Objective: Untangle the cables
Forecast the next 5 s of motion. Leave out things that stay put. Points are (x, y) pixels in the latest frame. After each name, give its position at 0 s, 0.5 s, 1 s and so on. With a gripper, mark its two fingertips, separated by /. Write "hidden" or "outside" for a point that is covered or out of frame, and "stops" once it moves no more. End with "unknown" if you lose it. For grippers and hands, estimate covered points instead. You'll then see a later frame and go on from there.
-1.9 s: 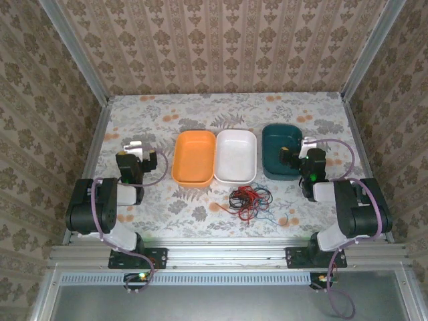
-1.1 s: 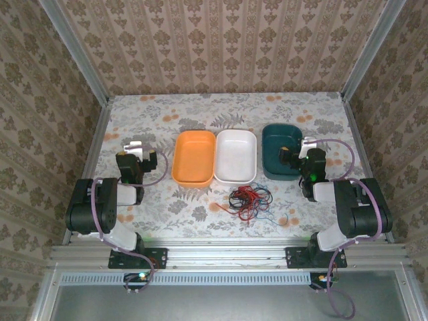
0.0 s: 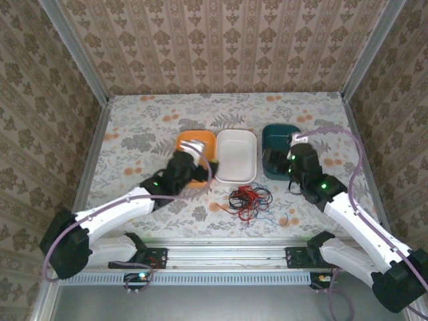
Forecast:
blue cable: (259, 195) (259, 195) (259, 195) (260, 193) (272, 175) (288, 148) (285, 150) (282, 154) stops
blue cable: (269, 214) (269, 214) (269, 214) (269, 214) (270, 214) (271, 215) (271, 215) (271, 215) (271, 215) (271, 215) (279, 201)
robot's left gripper: (189, 151)/(213, 159) (223, 182)/(241, 198) (230, 189)/(244, 203) (235, 194)/(240, 199) (236, 196)/(237, 197) (235, 196)/(236, 196) (234, 195)/(235, 196) stops
robot's right gripper: (269, 151)/(289, 153) (266, 196)/(277, 198) (263, 193)/(271, 196) (263, 192)/(267, 193) (276, 183)/(277, 183) (298, 140)/(298, 140) (287, 140)/(292, 143) (275, 162)/(288, 169) (271, 202)/(278, 205) (264, 208)/(268, 209) (284, 196)/(285, 196)

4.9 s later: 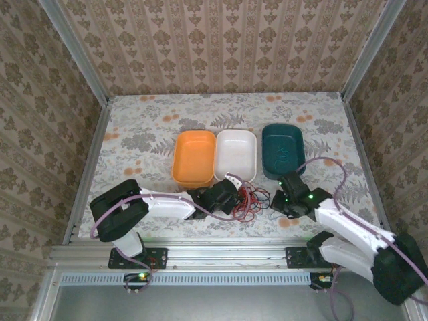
blue cable: (276, 212) (289, 170) (288, 141) (280, 139) (278, 146) hidden hidden hidden (280, 151) stops
red cable: (249, 196) (250, 193) (249, 196) (249, 196) (249, 196) (249, 196) (250, 194) (254, 187) (270, 164) (286, 159) (302, 154)
red cable: (245, 208) (245, 208) (245, 208) (245, 208) (245, 208) (245, 208) (245, 208) (247, 206) (256, 195) (263, 198) (270, 201)
robot's right gripper: (276, 205)/(276, 205) (306, 173)/(307, 173) (318, 139)/(319, 139) (293, 134)/(293, 134) (285, 139)/(292, 147) (255, 166)/(266, 169) (250, 188)/(260, 187) (263, 175)/(263, 174) (286, 147)/(286, 147) (322, 134)/(322, 134) (351, 134)/(352, 134)

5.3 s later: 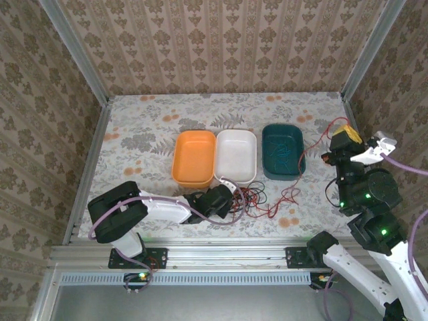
red cable: (312, 150) (319, 134) (302, 121) (290, 123) (282, 129) (277, 132) (277, 131) (278, 129) (281, 126) (267, 127) (267, 130)
robot's left gripper: (226, 197)/(227, 197) (226, 198)/(227, 198) (226, 198)/(227, 199) (226, 198)/(227, 199) (227, 199)/(228, 200) (227, 199)/(228, 200) (228, 199)/(229, 200) (229, 200)/(230, 201) (219, 186)/(234, 200) (236, 158)/(252, 175) (255, 135)/(267, 147)
robot's right gripper: (343, 125)/(344, 126) (357, 100)/(357, 100) (342, 78)/(343, 78) (282, 120)/(283, 120) (292, 109)/(292, 109) (300, 120)/(300, 120) (296, 133)/(295, 134) (301, 111)/(301, 112) (302, 95)/(301, 95) (281, 103)/(281, 103) (280, 109)/(280, 109)

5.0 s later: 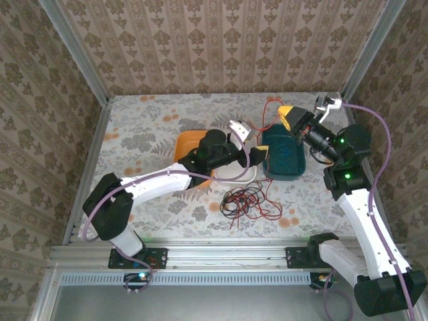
red cable: (267, 130) (267, 135) (267, 132) (249, 129) (208, 113) (194, 123) (194, 140) (195, 158) stops
robot's left gripper: (254, 135)/(267, 147) (261, 141)/(261, 141) (250, 129)/(251, 129) (231, 127)/(231, 127) (193, 113)/(193, 113) (181, 129)/(181, 129) (179, 157)/(180, 157) (180, 156)/(195, 154) (224, 163)/(239, 171) (243, 184)/(252, 196) (241, 191)/(250, 203)
robot's right gripper: (280, 108)/(280, 109) (279, 121)/(280, 125) (246, 188)/(262, 193) (260, 196)/(264, 198) (261, 193)/(264, 195) (260, 166)/(268, 172) (262, 166)/(271, 171) (264, 170)/(275, 176) (271, 188)/(282, 195) (268, 190)/(275, 194) (268, 190)/(272, 193)

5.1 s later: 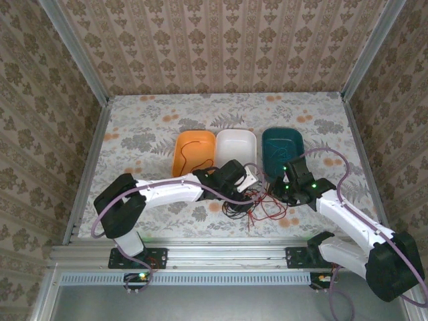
red cable: (270, 205) (278, 189) (297, 161) (294, 125) (235, 130) (202, 141) (201, 146) (201, 150) (200, 154) stops
red cable: (257, 206) (263, 203) (265, 200) (264, 204) stops
robot's left gripper: (241, 192)/(249, 204) (239, 195)/(247, 206) (233, 201)/(241, 212) (231, 198)/(241, 210) (177, 157)/(199, 157) (125, 175)/(145, 164) (131, 173)/(153, 163) (156, 165)/(178, 162) (210, 170)/(228, 179) (232, 182)/(245, 195) (238, 189)/(250, 201)
robot's right gripper: (269, 191)/(271, 192) (288, 175)/(289, 175) (319, 145)/(319, 145) (321, 110)/(321, 111) (243, 106)/(244, 107) (205, 124)/(206, 124) (193, 146)/(194, 146) (215, 135)/(228, 137) (264, 187)/(277, 189) (261, 212)/(271, 213) (262, 219)/(271, 220)

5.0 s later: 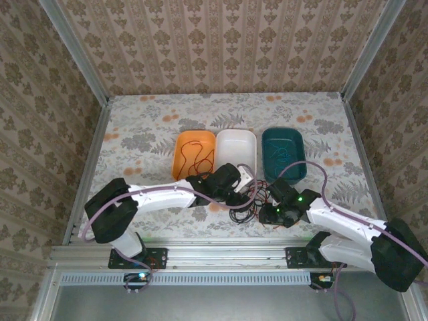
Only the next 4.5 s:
red cable: (262, 204) (264, 205) (266, 206) (267, 204) (268, 198) (268, 201) (269, 203) (270, 204) (271, 200) (266, 184)
robot's left gripper: (238, 189)/(250, 201) (241, 192)/(251, 203) (246, 191)/(253, 200) (250, 193)/(250, 193) (251, 181)/(251, 181) (245, 187)/(248, 191) (248, 190)/(254, 196) (265, 192)/(270, 199) (268, 195)/(268, 195) (260, 161)/(260, 161)
robot's right gripper: (262, 219)/(271, 220) (275, 211)/(286, 215) (277, 206)/(287, 211) (274, 205)/(284, 210) (257, 202)/(267, 205) (256, 204)/(267, 207) (266, 195)/(275, 200) (276, 193)/(283, 201) (275, 193)/(282, 200) (255, 201)/(265, 205)

